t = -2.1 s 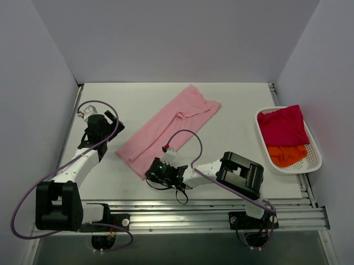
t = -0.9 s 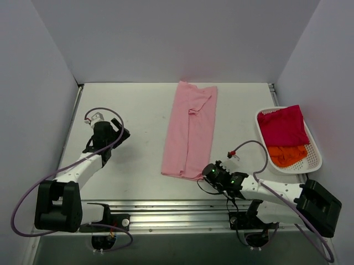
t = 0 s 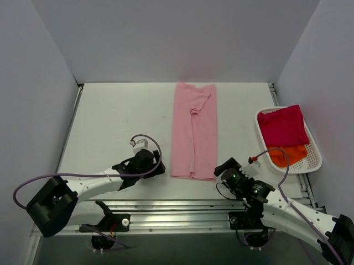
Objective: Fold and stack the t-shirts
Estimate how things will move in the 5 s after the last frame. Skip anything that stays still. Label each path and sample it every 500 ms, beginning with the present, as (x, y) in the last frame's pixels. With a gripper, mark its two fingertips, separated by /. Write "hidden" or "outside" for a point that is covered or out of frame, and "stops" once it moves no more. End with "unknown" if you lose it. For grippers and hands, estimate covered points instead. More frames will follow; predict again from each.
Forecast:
pink t-shirt: (194, 132) (194, 132) (194, 132) (194, 132) (194, 132) (195, 132) (195, 133) (193, 127) (191, 120) (190, 118) (189, 116)
robot's left gripper: (149, 171)/(165, 167) (162, 167)/(177, 163) (170, 169)/(185, 166) (171, 171)/(186, 167) (171, 171)/(186, 167) (177, 171)/(178, 170) (173, 172)/(173, 172) (170, 172)/(170, 172) (170, 142)/(170, 142) (166, 129)/(166, 129) (174, 111)/(175, 111)
robot's right gripper: (215, 169)/(226, 181) (210, 170)/(217, 177) (210, 172)/(213, 175) (210, 173)/(213, 176) (210, 176)/(214, 179) (211, 177)/(212, 178) (213, 179)/(213, 179) (213, 177)/(213, 177) (207, 148)/(207, 148) (210, 136)/(210, 136) (210, 123)/(210, 123)

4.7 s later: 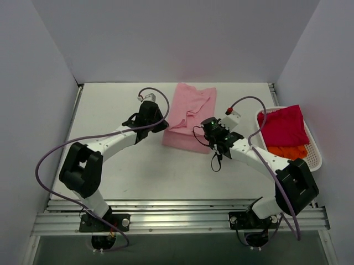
pink t-shirt: (190, 119) (189, 114) (189, 114) (189, 114) (188, 114) (187, 114) (187, 116) (186, 123) (186, 131) (184, 121) (182, 116)
robot's left gripper: (168, 124)/(168, 124) (170, 110)/(182, 105) (152, 98)/(165, 93) (144, 136)/(157, 130) (152, 130)/(163, 123) (157, 132)/(166, 127) (160, 129)/(160, 129) (162, 146)/(162, 146) (166, 154)/(166, 154) (162, 127)/(162, 127) (160, 113)/(161, 113)
robot's right gripper: (211, 133)/(211, 133) (206, 111)/(217, 122) (217, 105)/(229, 118) (203, 142)/(216, 152) (193, 137)/(202, 144) (194, 139)/(195, 140) (196, 140)/(196, 140) (204, 150)/(204, 150) (210, 152)/(210, 152) (204, 131)/(204, 131) (203, 115)/(203, 115)

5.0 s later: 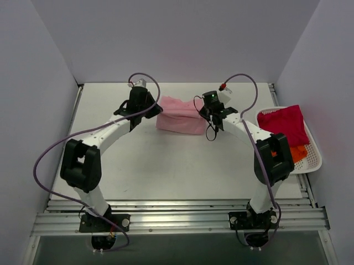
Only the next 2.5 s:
pink t-shirt: (181, 116) (180, 112) (180, 112) (182, 111) (178, 109) (149, 103)
robot's left gripper: (161, 109)/(161, 109) (148, 92)/(159, 84) (141, 98)/(154, 92) (156, 110)/(169, 105) (166, 108)/(166, 108) (96, 111)/(108, 102)
robot's right gripper: (203, 112)/(203, 112) (208, 92)/(220, 103) (216, 101)/(229, 114) (226, 112)/(240, 125) (229, 116)/(243, 128) (226, 117)/(240, 129)

